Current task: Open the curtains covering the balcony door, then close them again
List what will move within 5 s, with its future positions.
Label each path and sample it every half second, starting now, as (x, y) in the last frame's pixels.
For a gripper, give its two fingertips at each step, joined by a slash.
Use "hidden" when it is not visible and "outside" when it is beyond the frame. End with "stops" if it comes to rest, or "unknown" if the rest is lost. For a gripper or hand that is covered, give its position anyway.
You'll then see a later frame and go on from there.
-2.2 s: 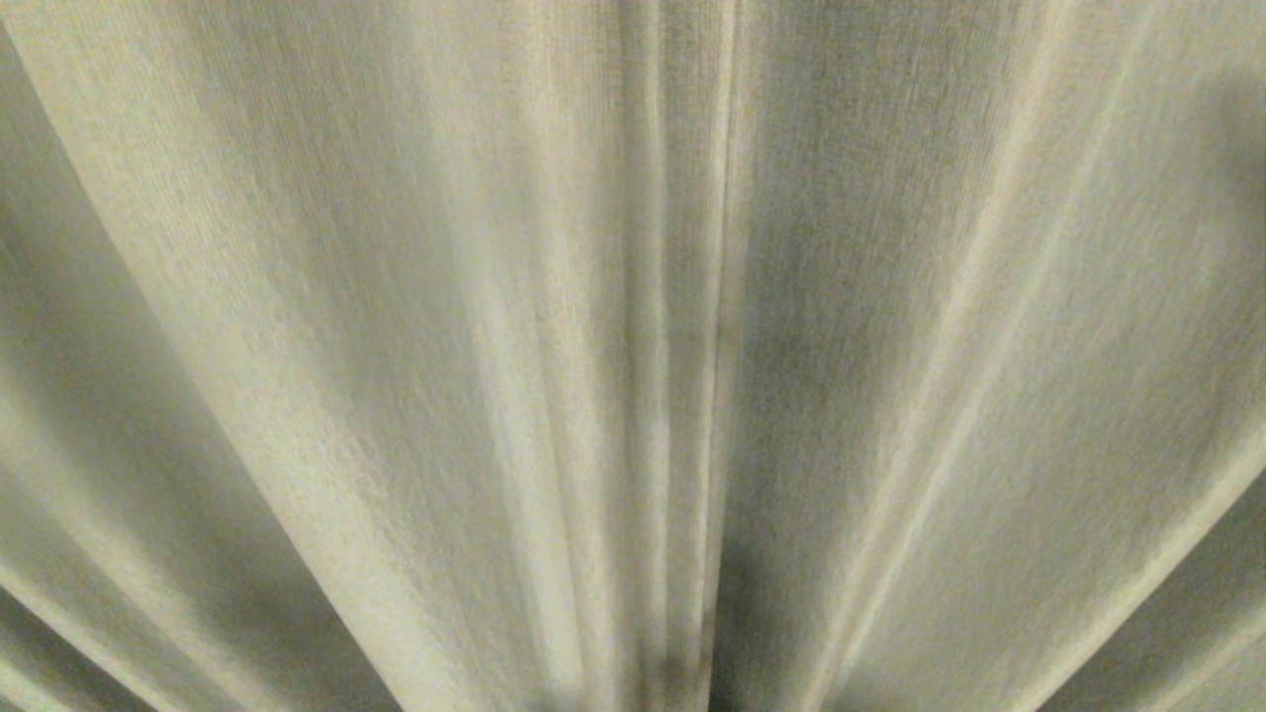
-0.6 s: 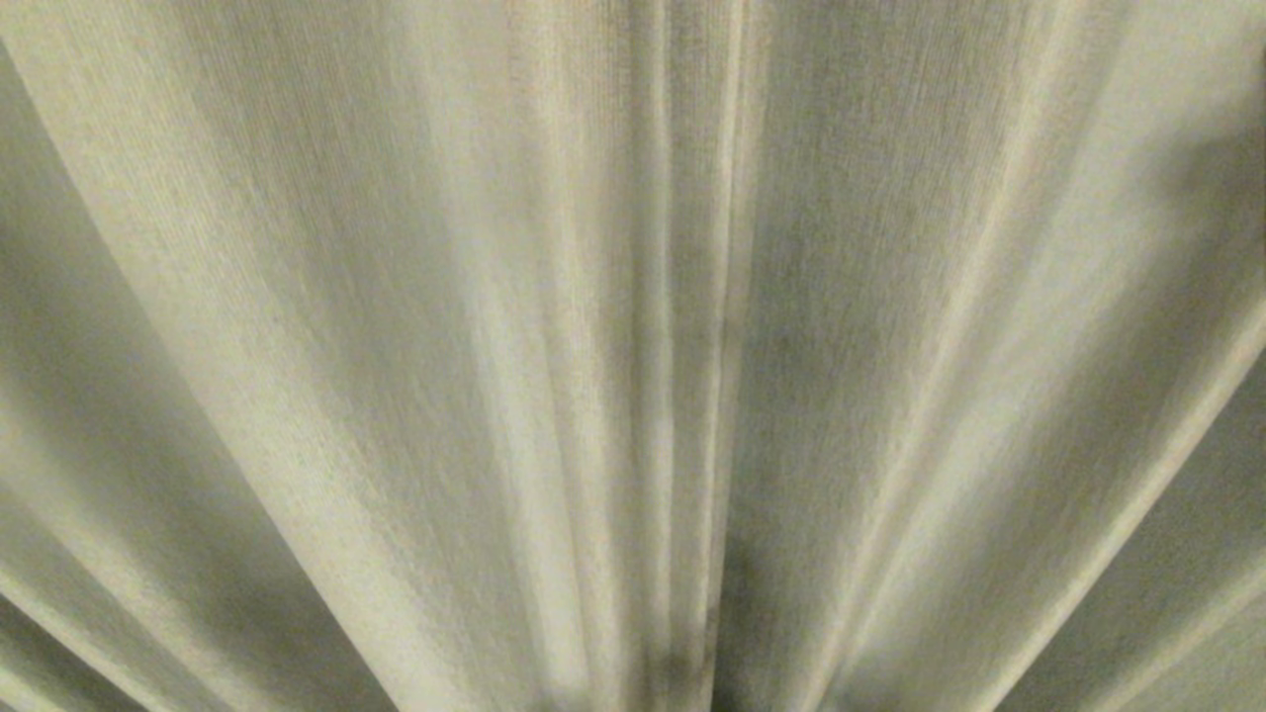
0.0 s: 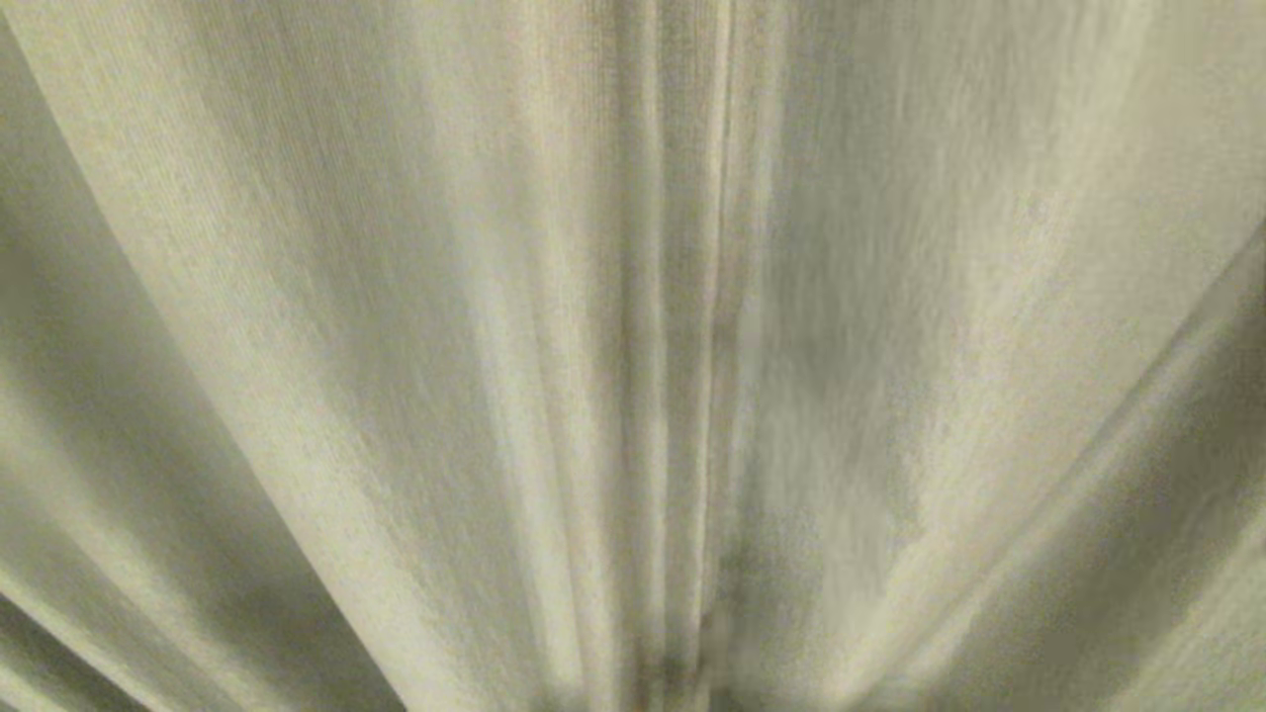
beige blackout curtain: (346, 356) (353, 355) (359, 355) (364, 354) (362, 352) (320, 362) (227, 388) (160, 449) (119, 508) (109, 536) (97, 565)
beige blackout curtain: (991, 358) (994, 359) (997, 359) (1001, 360) (1010, 360) (1032, 368) (1055, 380) (1073, 394) (1098, 416) (1130, 478) (1150, 549)
white sheer curtain: hidden hidden hidden hidden hidden (352, 352) (348, 352) (330, 352) (314, 352) (316, 352) (326, 352)

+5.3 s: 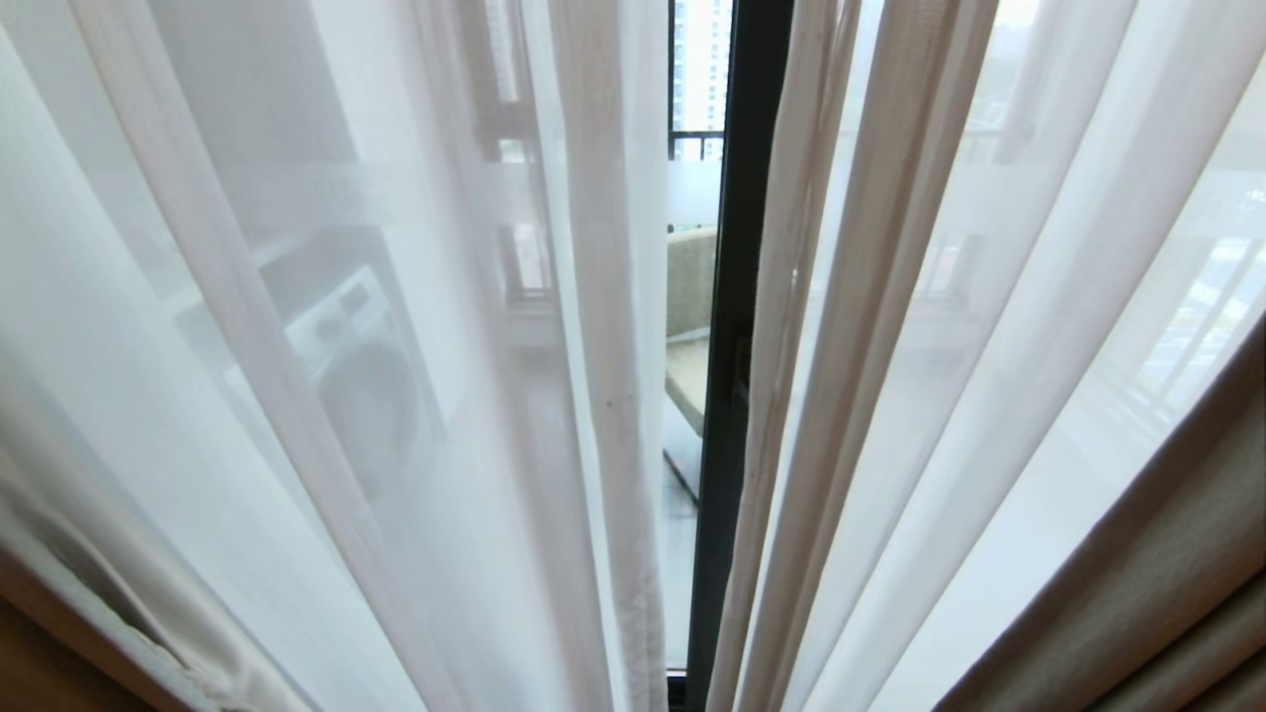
beige blackout curtain: (89, 581) (80, 605) (67, 635) (64, 653) (39, 677) (27, 686) (25, 691) (25, 691) (32, 684) (48, 672) (53, 667)
beige blackout curtain: (1159, 585) (1187, 628) (1213, 667) (1237, 689) stops

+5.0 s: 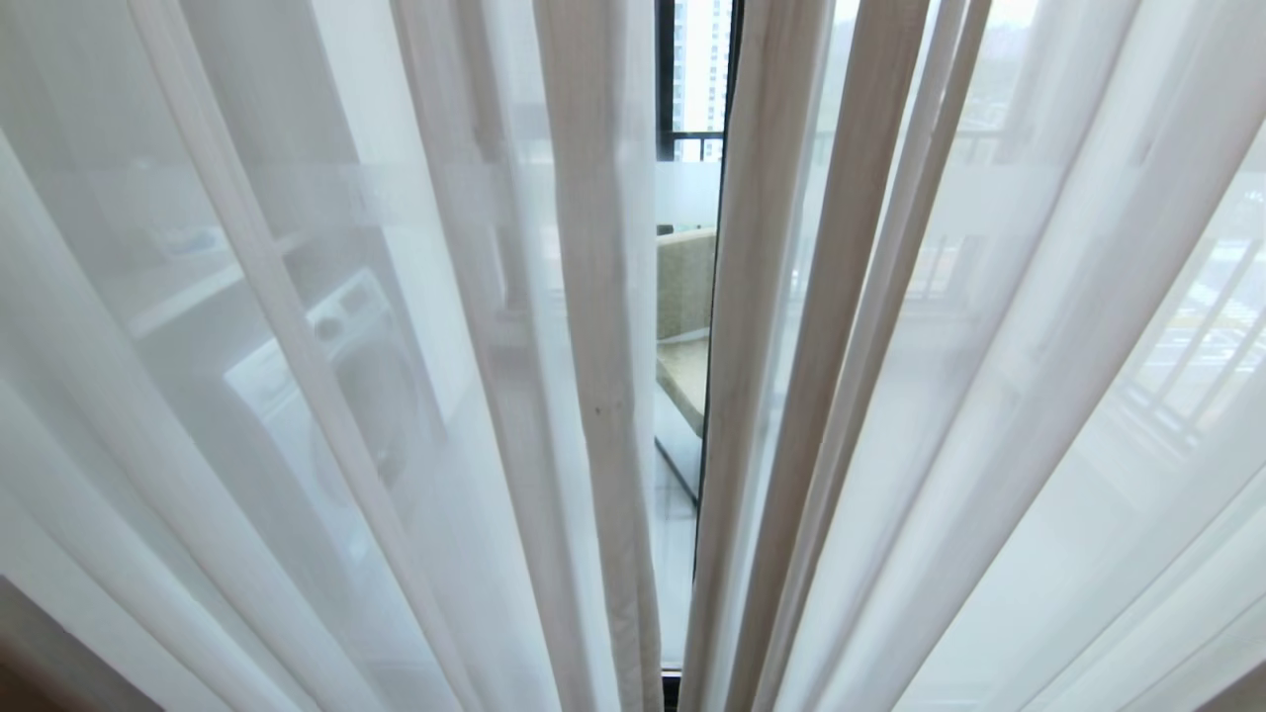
left gripper: outside outside outside outside outside outside (347, 127)/(345, 105) (519, 107)/(518, 89) outside outside outside

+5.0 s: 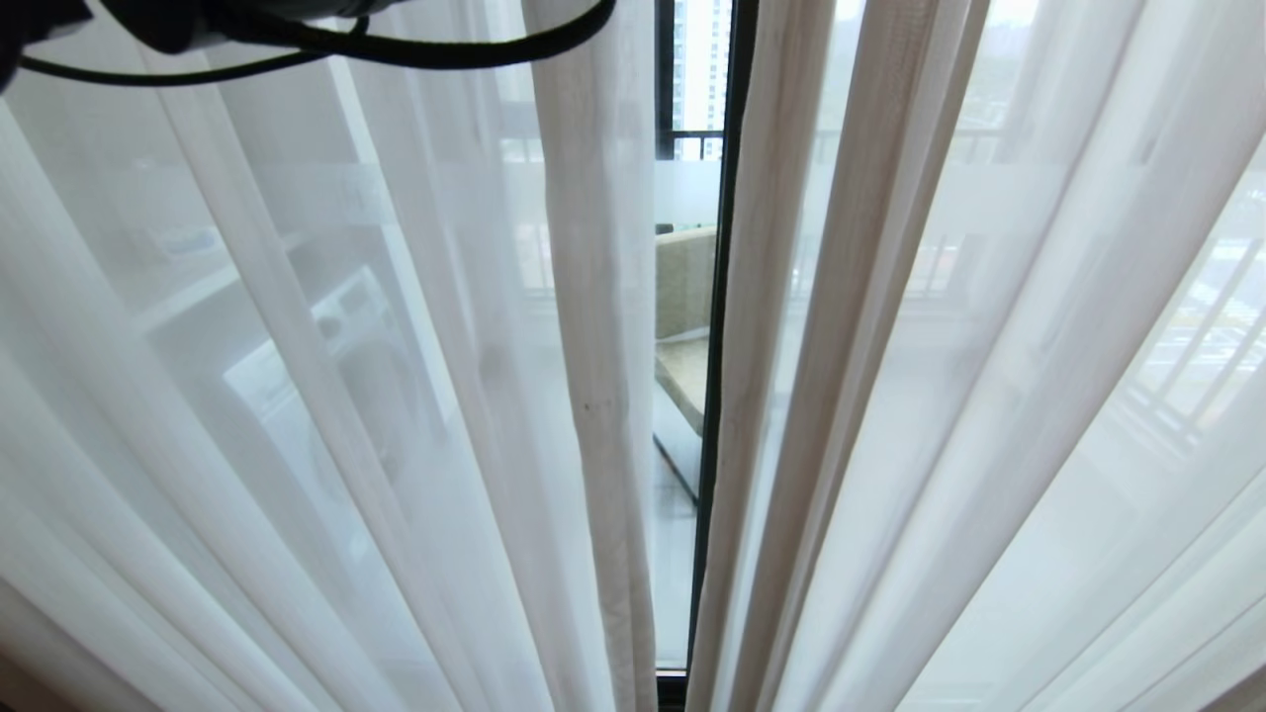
white sheer curtain: (328, 352) (327, 354) (315, 359) (303, 364) (251, 382) (212, 389) (209, 390) (208, 390) (211, 389) (220, 389) (222, 391)

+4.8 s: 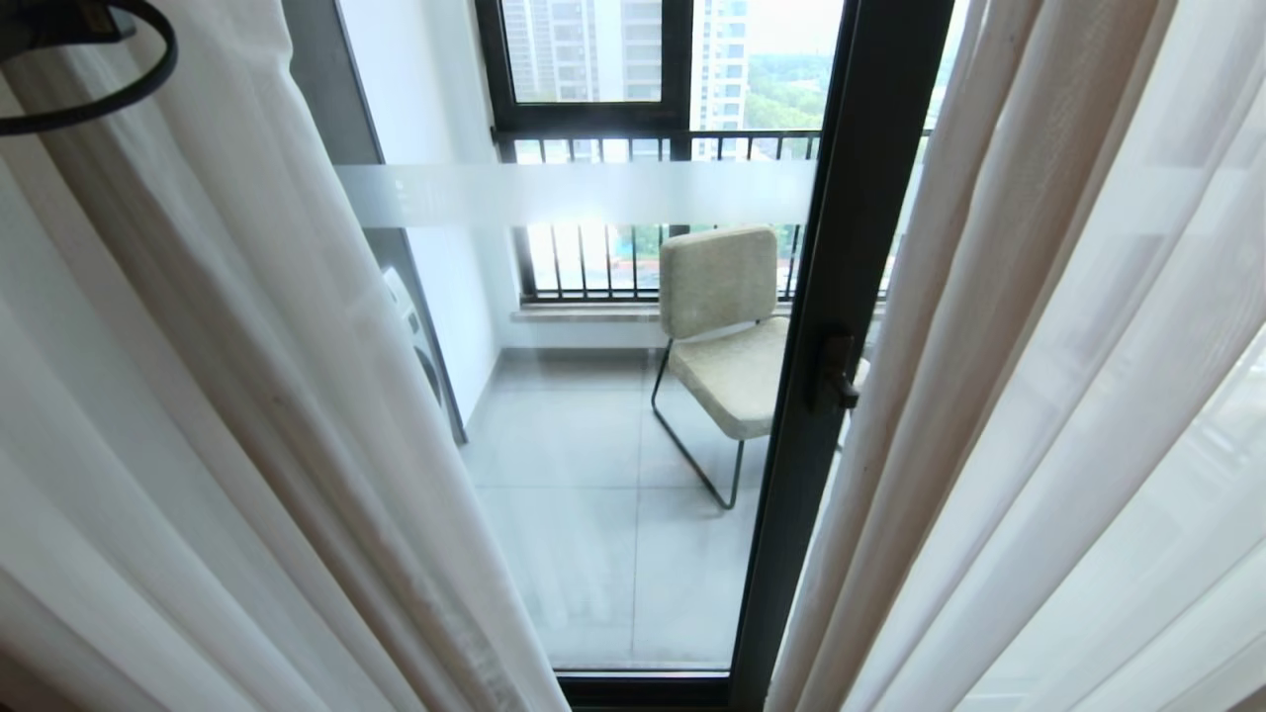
beige blackout curtain: (45, 676) (49, 673) (53, 668) (60, 660) (67, 649) (67, 649) (67, 649) (61, 656) (49, 668) (33, 682) (20, 694)
white sheer curtain: (224, 392) (220, 390) (212, 392) (210, 392) (212, 394) (204, 397) (197, 400) (171, 425) (136, 469) (110, 531) (95, 570)

